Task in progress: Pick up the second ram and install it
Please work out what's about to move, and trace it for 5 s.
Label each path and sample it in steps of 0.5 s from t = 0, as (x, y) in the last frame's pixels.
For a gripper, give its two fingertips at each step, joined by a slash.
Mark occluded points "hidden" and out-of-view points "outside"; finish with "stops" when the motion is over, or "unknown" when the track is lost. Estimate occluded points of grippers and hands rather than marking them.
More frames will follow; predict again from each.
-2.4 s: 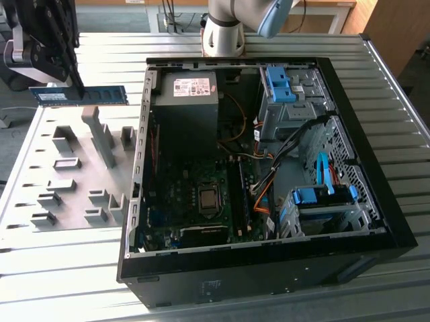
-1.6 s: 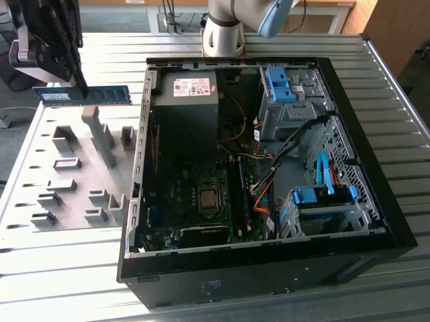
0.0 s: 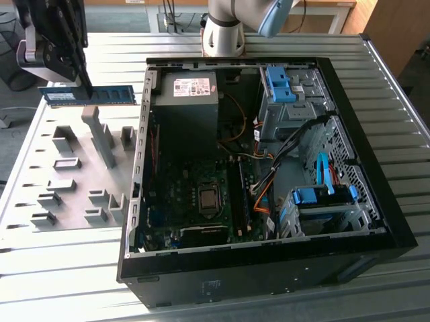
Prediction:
blue RAM stick: (88, 96) (89, 96) (90, 96) (91, 96) (91, 96) (92, 96) (93, 96) (94, 95) (99, 95) (108, 95) (116, 95)
black robot gripper: (83, 99)/(85, 95) (85, 99)/(87, 95) (86, 99)/(88, 95) (86, 99)/(88, 95) (87, 99)/(89, 95) (88, 99)/(90, 95) (89, 99)/(91, 95) (90, 99)/(92, 95) (95, 98)/(97, 95) (103, 98)/(105, 95) (112, 98)/(114, 95)

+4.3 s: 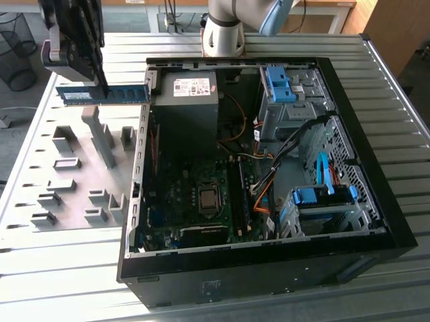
blue RAM stick: (104, 95) (113, 95) (120, 95) (127, 95) (132, 94) (137, 94) (142, 94) (144, 94) (151, 94) (164, 93) (175, 93)
black robot gripper: (99, 98)/(101, 95) (109, 98)/(111, 95) (116, 98)/(118, 94) (123, 97)/(125, 94) (128, 97)/(130, 94) (133, 97)/(135, 94) (138, 97)/(139, 94) (140, 97)/(141, 94) (147, 97)/(149, 94) (160, 97)/(161, 93) (171, 96)/(172, 93)

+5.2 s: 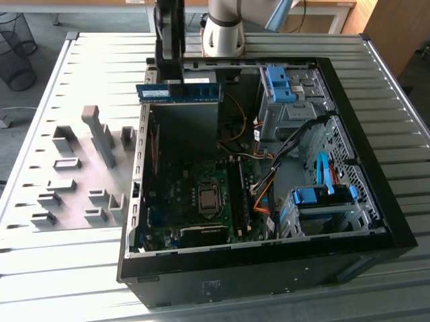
blue RAM stick: (179, 93) (190, 93) (199, 93) (201, 93) (202, 93) (207, 93) (211, 93) stops
black robot gripper: (176, 96)/(177, 93) (187, 96)/(188, 93) (196, 96)/(197, 93) (198, 96)/(199, 93) (199, 96)/(200, 93) (205, 96)/(205, 93) (209, 96)/(209, 93) stops

